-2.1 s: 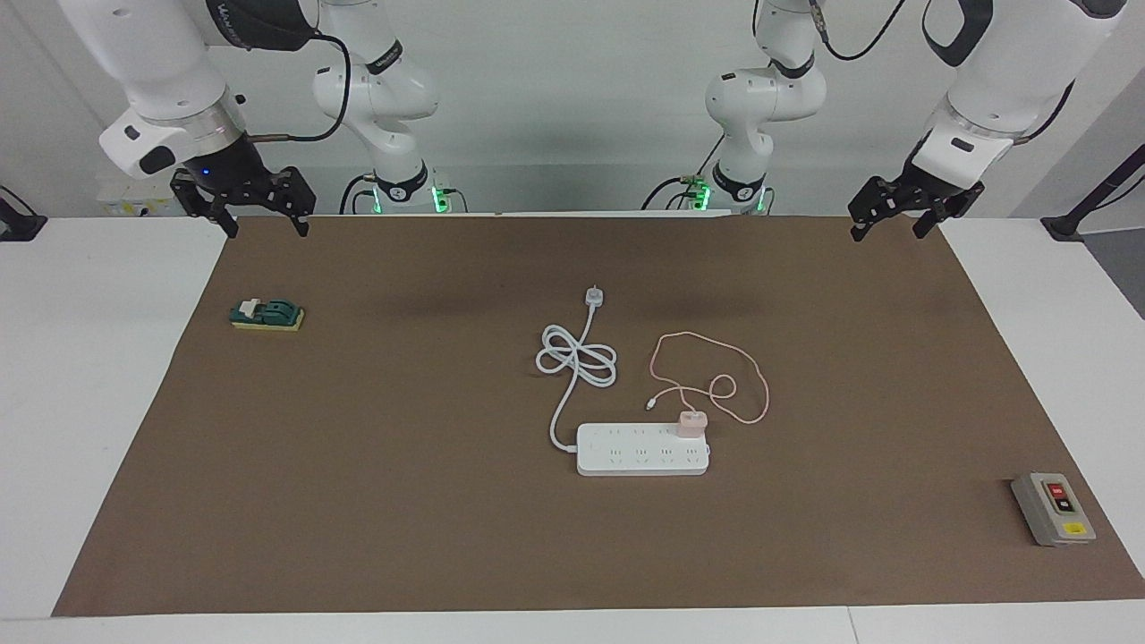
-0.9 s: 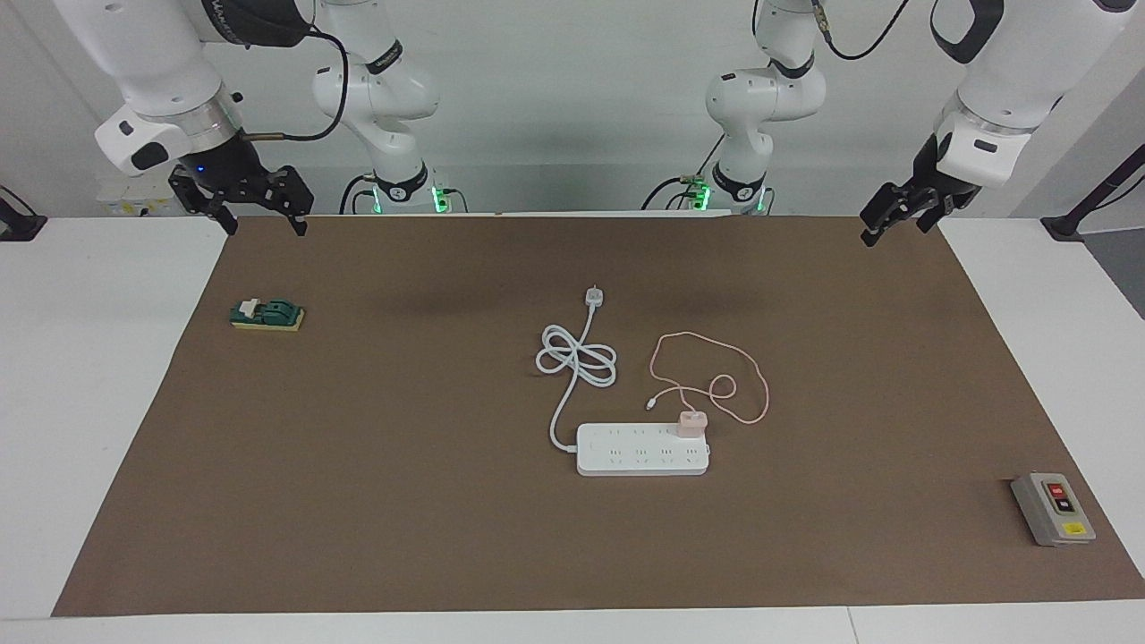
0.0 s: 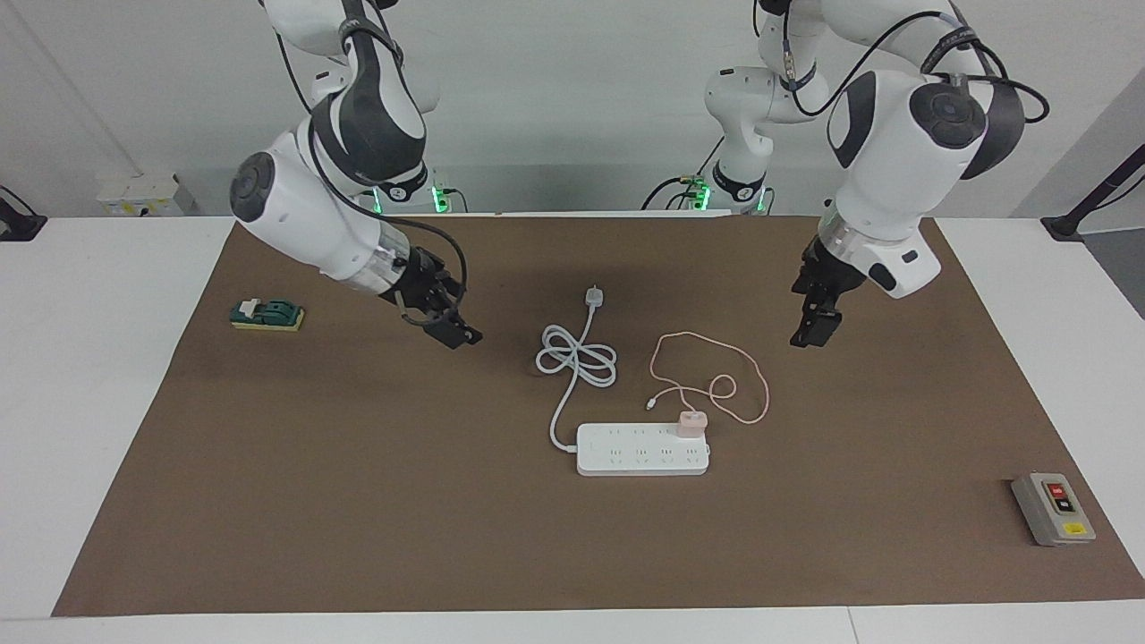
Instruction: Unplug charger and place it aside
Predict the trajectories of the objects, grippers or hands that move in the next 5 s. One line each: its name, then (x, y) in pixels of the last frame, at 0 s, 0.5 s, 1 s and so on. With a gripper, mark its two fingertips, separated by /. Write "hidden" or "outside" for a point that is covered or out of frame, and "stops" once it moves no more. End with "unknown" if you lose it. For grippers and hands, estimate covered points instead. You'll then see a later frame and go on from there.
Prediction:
robot's left gripper: (802, 340)/(802, 292) (755, 377)/(749, 327) (735, 413)/(726, 363) (712, 441)/(704, 392) (700, 449)/(693, 401) (700, 452)/(692, 406) (698, 448)/(690, 403) (695, 438)/(691, 415) stops
robot's right gripper: (460, 294)/(475, 337) (566, 347)/(570, 396) (593, 394)/(594, 444) (595, 413)/(599, 463) (603, 419)/(608, 468) stops

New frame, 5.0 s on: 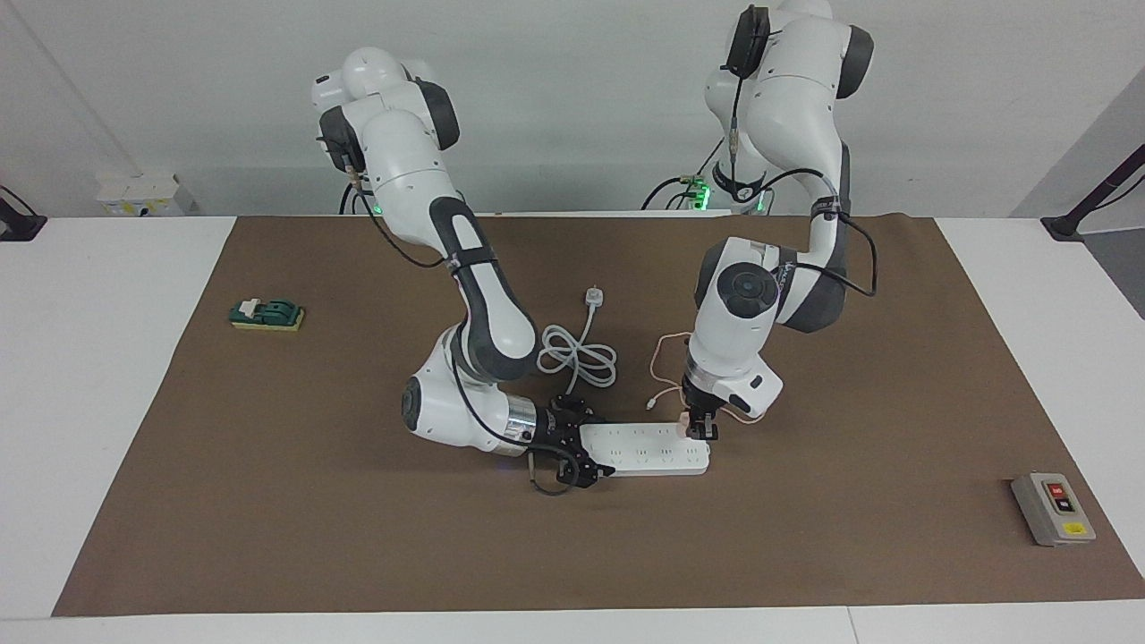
pink charger with cable: (692, 424) (692, 424) (712, 404) (717, 393) (727, 365) (749, 329) (800, 316) (805, 332) (814, 341) (819, 350) (828, 358)
robot's left gripper: (694, 434)/(692, 419) (695, 434)/(692, 419) (715, 414)/(712, 399) (719, 403)/(720, 388) (719, 373)/(729, 361) (751, 322)/(765, 316) (793, 313)/(807, 312) (802, 330)/(815, 330) (810, 338)/(822, 339) (814, 345)/(833, 348) (825, 341)/(866, 347)
robot's right gripper: (603, 426)/(611, 469) (603, 426)/(611, 469) (603, 426)/(611, 469) (606, 426)/(614, 471) (612, 427)/(621, 472) (601, 422)/(610, 469) (546, 406)/(556, 455) (457, 376)/(467, 424) (368, 337)/(396, 370) (296, 319)/(347, 333) (235, 272)/(300, 275)

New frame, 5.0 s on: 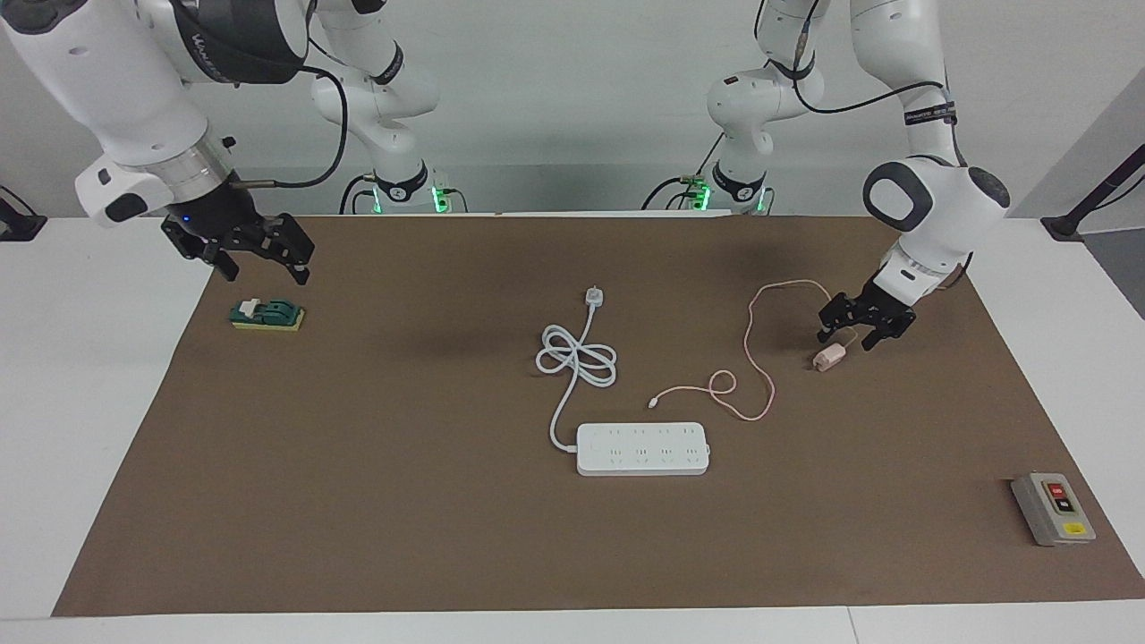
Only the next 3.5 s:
robot's left gripper: (823, 341)/(864, 347) (851, 318)/(895, 323) (894, 270)/(939, 262) (905, 240)/(953, 229) (873, 237)/(926, 229) (864, 237)/(918, 230) stops
robot's right gripper: (238, 277)/(303, 280) (241, 237)/(308, 238) (247, 231)/(313, 232) stops

